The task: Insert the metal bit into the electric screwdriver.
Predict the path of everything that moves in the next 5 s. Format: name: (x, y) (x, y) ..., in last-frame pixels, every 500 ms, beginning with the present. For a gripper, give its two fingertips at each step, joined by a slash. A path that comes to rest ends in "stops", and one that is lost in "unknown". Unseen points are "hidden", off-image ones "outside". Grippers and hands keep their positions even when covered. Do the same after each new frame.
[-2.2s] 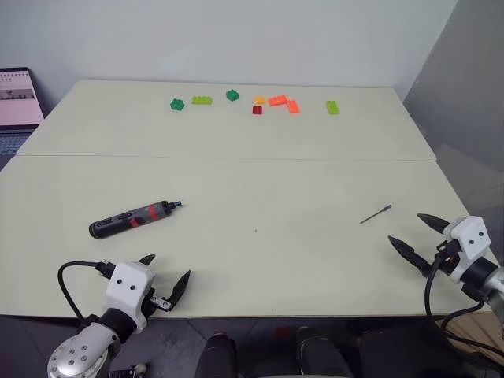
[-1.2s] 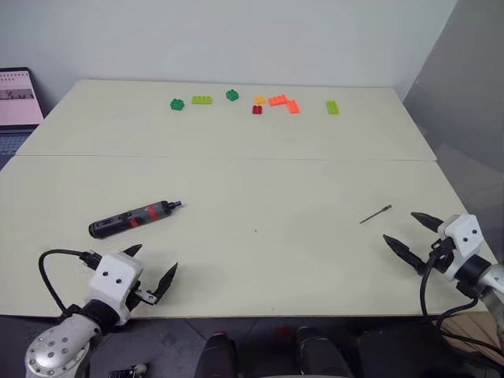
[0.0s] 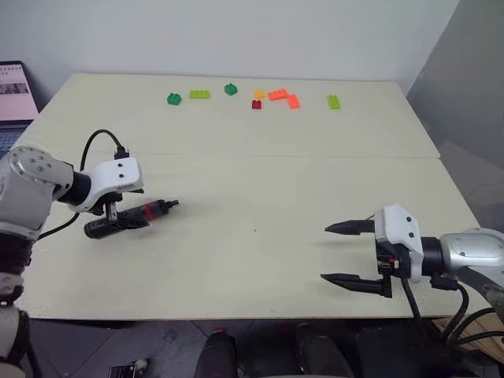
black and red electric screwdriver: (134, 219) (134, 219) (134, 219) (134, 219) (134, 219) (134, 218) (156, 209) (212, 182) (220, 179) (228, 176) (233, 174)
left gripper: (144, 191)/(150, 224) (146, 195)/(151, 225) (156, 198)/(161, 226) (159, 200)/(165, 228) (161, 202)/(167, 230) (163, 202)/(169, 223) (182, 193)/(187, 207) (232, 158)/(239, 176) (231, 155)/(242, 170) (231, 153)/(245, 163) (230, 150)/(246, 158)
right gripper: (324, 229)/(320, 276) (317, 226)/(310, 271) (316, 215)/(307, 258) (319, 208)/(309, 251) (320, 205)/(310, 249) (321, 205)/(310, 248) (322, 206)/(311, 249) (324, 205)/(312, 247) (327, 192)/(313, 234) (330, 178)/(315, 220) (332, 169)/(316, 209)

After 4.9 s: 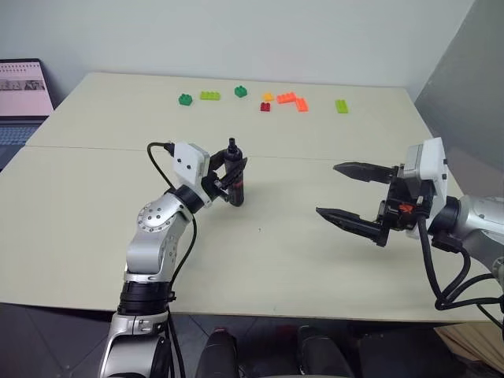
black and red electric screwdriver: (234, 174) (245, 170) (267, 162) (276, 172) (277, 181) (277, 183) (272, 183) (265, 177) (256, 170) (252, 166) (260, 172)
thin metal bit: (376, 214) (376, 214) (376, 214) (376, 214) (376, 214) (376, 214) (376, 214) (359, 186) (337, 150) (317, 110) (300, 97)
left gripper: (231, 150)/(247, 158) (242, 146)/(260, 153) (264, 138)/(284, 146) (274, 148)/(292, 157) (276, 158)/(292, 168) (277, 158)/(294, 169) (272, 159)/(288, 170) (264, 154)/(280, 163) (253, 147)/(270, 155) (248, 142)/(266, 149) (257, 148)/(274, 155)
right gripper: (333, 168)/(316, 209) (335, 171)/(320, 212) (342, 175)/(327, 216) (366, 190)/(360, 229) (392, 201)/(396, 239) (396, 197)/(403, 233) (387, 201)/(395, 225) (365, 182)/(369, 197) (339, 156)/(341, 164) (312, 124)/(312, 128) (294, 114)/(295, 118)

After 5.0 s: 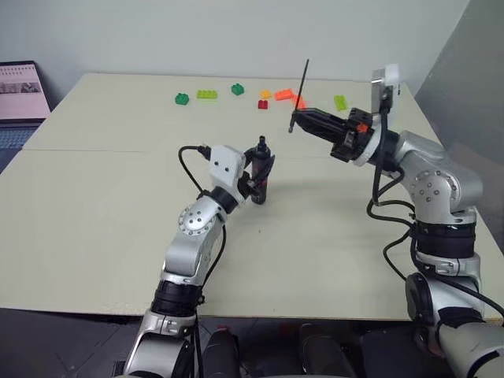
thin metal bit: (299, 96) (276, 107) (268, 110) (265, 114) (263, 117) (264, 118) (263, 117) (267, 116) (266, 115) (266, 118) (265, 119)
right gripper: (293, 113)/(294, 117) (273, 121)/(274, 125) (265, 123)/(266, 127) (263, 126)/(263, 130) (262, 128)/(262, 132) (262, 129)/(263, 133) (262, 129)/(262, 133) (264, 126)/(264, 130) (263, 125)/(263, 130) (263, 129)/(264, 133) (264, 134)/(263, 142)

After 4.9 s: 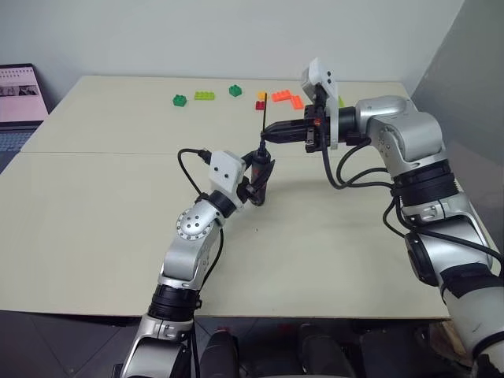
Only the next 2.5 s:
black and red electric screwdriver: (260, 176) (261, 175) (250, 149) (254, 161) (260, 180) (262, 187)
thin metal bit: (264, 120) (267, 117) (279, 97) (312, 142) (321, 181) (322, 194)
left gripper: (257, 152)/(275, 160) (259, 151)/(276, 161) (257, 129)/(269, 139) (273, 150)/(279, 164) (281, 176)/(286, 192) (283, 182)/(288, 208)
right gripper: (261, 132)/(262, 136) (269, 139)/(265, 157) (319, 124)/(304, 155) (359, 152)/(345, 196) (377, 175)/(362, 218) (383, 180)/(367, 223)

